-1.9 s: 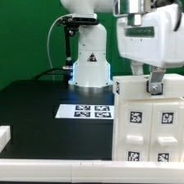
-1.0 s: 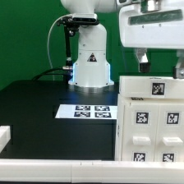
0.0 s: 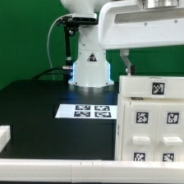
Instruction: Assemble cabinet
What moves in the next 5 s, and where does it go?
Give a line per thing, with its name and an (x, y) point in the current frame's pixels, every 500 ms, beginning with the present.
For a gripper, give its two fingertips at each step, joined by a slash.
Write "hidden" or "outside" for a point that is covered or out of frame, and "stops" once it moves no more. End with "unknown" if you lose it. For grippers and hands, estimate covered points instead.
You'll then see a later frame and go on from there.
white cabinet top block: (157, 87) (157, 87) (157, 87) (156, 87) (155, 88) (156, 88) (157, 89) (154, 89) (156, 88) (159, 87) (153, 90)
gripper: (136, 75)/outside (142, 79)/(181, 74) (148, 80)/(168, 75) (151, 86)/(155, 79) (149, 88)/(153, 83) (141, 86)/(164, 85) (139, 85)/(169, 86) (142, 84)/(173, 88) (146, 83)/(169, 89) (161, 84)/(165, 88) (156, 80)/(173, 86)

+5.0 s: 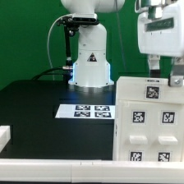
gripper: (156, 80)/(173, 86) (151, 73)/outside (144, 75)/outside (144, 77)/(182, 74) (147, 79)/(172, 75) (146, 88)/(154, 81) (141, 90)/(154, 85) (136, 87)/(162, 87) (134, 85)/(166, 88) (139, 84)/(169, 91) (146, 84)/(170, 91)

